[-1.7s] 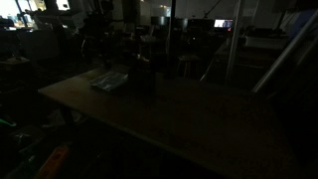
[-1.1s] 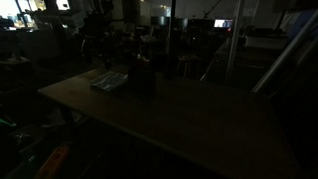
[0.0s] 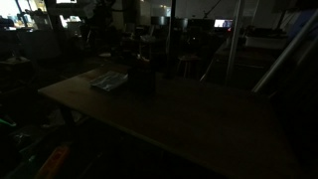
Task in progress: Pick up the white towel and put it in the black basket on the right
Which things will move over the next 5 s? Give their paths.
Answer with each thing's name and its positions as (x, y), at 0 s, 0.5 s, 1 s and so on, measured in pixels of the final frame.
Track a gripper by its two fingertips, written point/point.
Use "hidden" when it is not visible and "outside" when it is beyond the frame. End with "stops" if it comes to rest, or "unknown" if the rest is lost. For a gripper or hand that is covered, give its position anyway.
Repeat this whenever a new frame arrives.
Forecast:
black robot gripper: (93, 54)/(112, 58) (98, 44)/(119, 47) (98, 46)/(119, 49) (98, 49)/(118, 52) (99, 53)/(118, 55) (101, 62)/(119, 64) (102, 69)/(117, 71) (102, 74)/(117, 75) (102, 79)/(116, 80) (106, 77)/(110, 78) (106, 75)/(109, 76)

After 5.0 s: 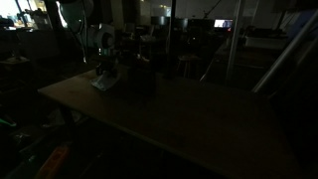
white towel: (106, 80) (106, 73) (119, 65) (134, 59) (143, 62) (143, 67) (140, 71) (138, 72) (135, 71) stops
black robot gripper: (106, 75)/(109, 76) (107, 64)/(110, 65) (121, 57)/(124, 57) (135, 51)/(138, 51) (145, 53)/(148, 53) (145, 59)/(148, 58) (142, 66)/(145, 66) (142, 70)/(145, 69) (142, 71)/(145, 70) (141, 70)/(144, 70) (137, 68)/(141, 65)

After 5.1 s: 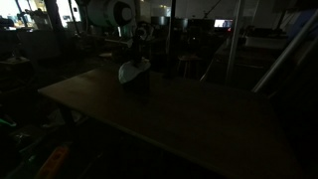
black robot gripper: (136, 67)/(141, 64) (137, 65)/(138, 60) (139, 57)/(138, 52) (138, 49)/(136, 46) (136, 48)/(135, 45) (135, 55)/(134, 51) (134, 62)/(134, 58) (133, 67)/(134, 62) (133, 71)/(134, 68) (132, 76)/(134, 73) (132, 76)/(134, 74)

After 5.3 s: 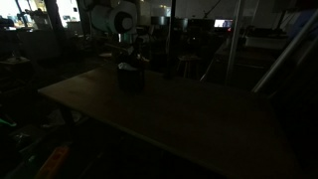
black robot gripper: (132, 74)/(134, 73) (129, 62)/(131, 61) (128, 60)/(130, 59) (128, 59)/(130, 55) (126, 61)/(127, 56) (123, 57)/(126, 53) (122, 57)/(126, 54) (123, 60)/(127, 58) (124, 64)/(128, 62) (125, 67)/(128, 66) (125, 62)/(128, 61)

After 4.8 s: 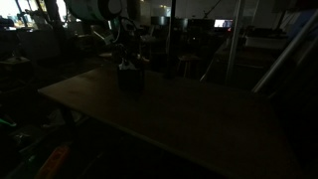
black robot gripper: (125, 65)/(128, 65) (126, 57)/(128, 57) (126, 60)/(128, 59) (127, 63)/(129, 62) (129, 66)/(131, 66) (127, 72)/(129, 71) (126, 77)/(128, 77) (125, 78)/(127, 78) (124, 77)/(127, 76) (123, 75)/(126, 74) (124, 72)/(126, 69)

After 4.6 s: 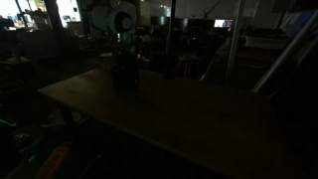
black robot gripper: (123, 75)/(126, 73) (124, 71)/(127, 68) (124, 68)/(127, 65) (124, 66)/(127, 62) (123, 64)/(126, 60) (122, 67)/(125, 63) (122, 71)/(125, 67) (123, 77)/(126, 73) (125, 81)/(127, 77) (125, 80)/(128, 76) (126, 71)/(128, 67)

